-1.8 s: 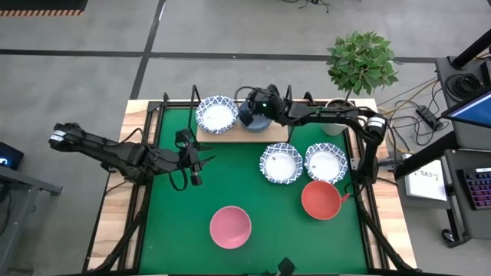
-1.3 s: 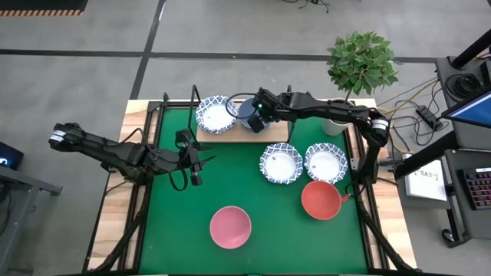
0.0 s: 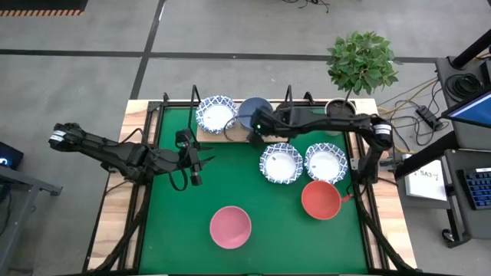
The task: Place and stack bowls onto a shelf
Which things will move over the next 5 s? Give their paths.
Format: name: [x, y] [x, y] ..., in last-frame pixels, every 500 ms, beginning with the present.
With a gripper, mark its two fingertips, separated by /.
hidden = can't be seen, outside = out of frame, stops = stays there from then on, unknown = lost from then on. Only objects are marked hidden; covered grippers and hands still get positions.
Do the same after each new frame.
pink bowl: [230, 227] [230, 227] [230, 227] [230, 227] [230, 227] [236, 219] [250, 172] [255, 115] [254, 110] stops
robot's left gripper: [214, 149]/[215, 155] [216, 148]/[218, 154] [233, 179]/[234, 185] [226, 198]/[225, 205] [226, 205]/[226, 215] [227, 210]/[227, 210] [253, 152]/[253, 152] [244, 98]/[244, 98] stops
robot's right gripper: [262, 123]/[262, 123] [265, 157]/[265, 157] [280, 168]/[280, 168] [282, 171]/[282, 171] [283, 173]/[283, 173] [283, 173]/[283, 173] [284, 175]/[284, 175] stops

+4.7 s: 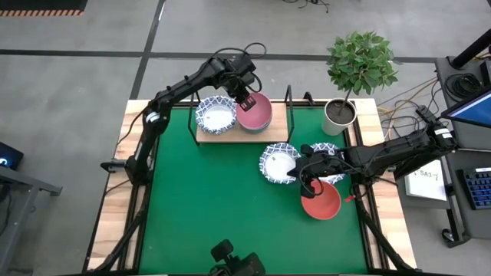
robot's left gripper: [243, 96]/[245, 98] [243, 93]/[245, 97] [246, 94]/[246, 94] [249, 96]/[249, 96] [250, 98]/[250, 98] [262, 93]/[262, 93] [259, 95]/[259, 95] [240, 110]/[240, 110] [238, 113]/[238, 113] [236, 118]/[236, 118] [239, 116]/[239, 116]

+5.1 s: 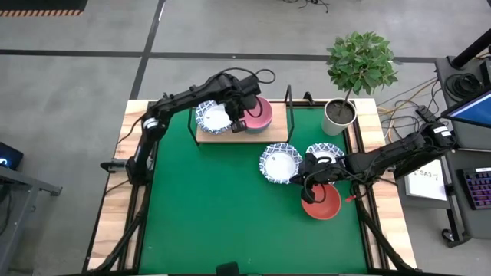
blue-and-white patterned plate: [281, 163] [281, 163] [281, 163] [281, 163] [281, 163] [280, 164] [277, 165] [258, 156] [218, 110] [217, 109] [216, 113]
robot's left gripper: [238, 116]/[238, 116] [243, 121]/[243, 121] [267, 163]/[267, 163] [270, 175]/[270, 176] [274, 178]/[272, 187] [274, 179]/[272, 186] [272, 182]/[272, 183] [256, 177]/[256, 177] [217, 126]/[217, 126] [218, 122]/[218, 122] [218, 121]/[220, 127]

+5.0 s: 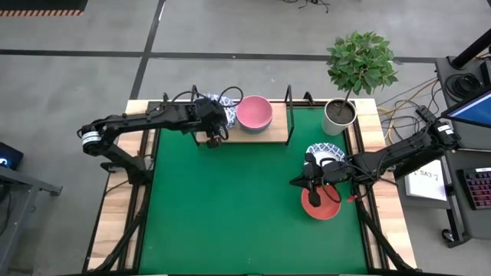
red bowl: [321, 200] [321, 200] [321, 200] [321, 200] [321, 200] [321, 200] [321, 200] [318, 200] [308, 199] [264, 148] [257, 110]
blue-and-white patterned plate: [325, 163] [325, 163] [325, 163] [325, 163] [325, 163] [325, 163] [325, 163] [325, 160] [323, 150] stops
robot's left gripper: [218, 121]/[220, 127] [228, 124]/[230, 131] [242, 174]/[240, 183] [221, 169]/[219, 179] [210, 163]/[209, 173] stops
robot's right gripper: [289, 183]/[289, 183] [288, 180]/[288, 180] [284, 180]/[284, 180] [276, 188]/[276, 188] [299, 194]/[299, 194] [299, 204]/[305, 201] [299, 205]/[307, 200] [300, 204]/[304, 202] [292, 211]/[292, 210] [253, 171]/[253, 171] [252, 123]/[252, 123]

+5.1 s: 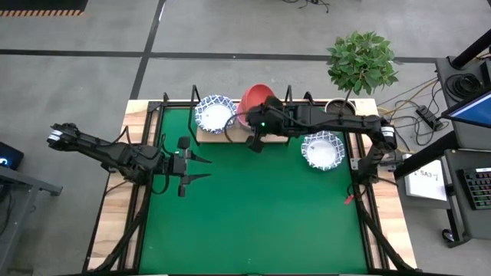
robot's left gripper: [212, 163]/[211, 173] [212, 163]/[211, 173] [212, 163]/[211, 173] [212, 163]/[211, 173] [212, 163]/[211, 173] [212, 163]/[211, 173] [212, 163]/[211, 173] [212, 163]/[211, 173] [212, 163]/[211, 173] [212, 163]/[212, 173] [225, 164]/[224, 175]
robot's right gripper: [251, 122]/[251, 122] [252, 117]/[252, 117] [251, 117]/[251, 116] [249, 118]/[253, 112] [245, 115]/[249, 109] [244, 111]/[244, 110] [243, 116]/[243, 116] [238, 118]/[238, 118] [250, 115]/[250, 115] [251, 115]/[251, 115] [278, 156]/[278, 156]

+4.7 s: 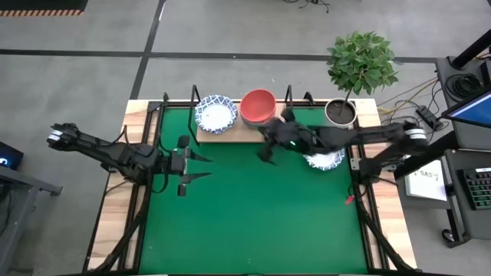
robot's left gripper: [213, 162]/[212, 172] [238, 162]/[239, 172] [268, 131]/[269, 136] [278, 107]/[278, 107] [273, 111]/[273, 111] [274, 114]/[274, 114] [251, 142]/[251, 143] [238, 148]/[238, 149] [238, 155]/[238, 155] [238, 156]/[238, 156] [235, 166]/[235, 166]
robot's right gripper: [257, 127]/[257, 127] [285, 166]/[285, 166] [293, 163]/[293, 163] [293, 167]/[293, 167] [294, 167]/[294, 167] [294, 168]/[294, 168] [296, 173]/[296, 173] [302, 180]/[302, 180] [307, 178]/[307, 178] [310, 175]/[312, 170] [309, 168]/[312, 162]

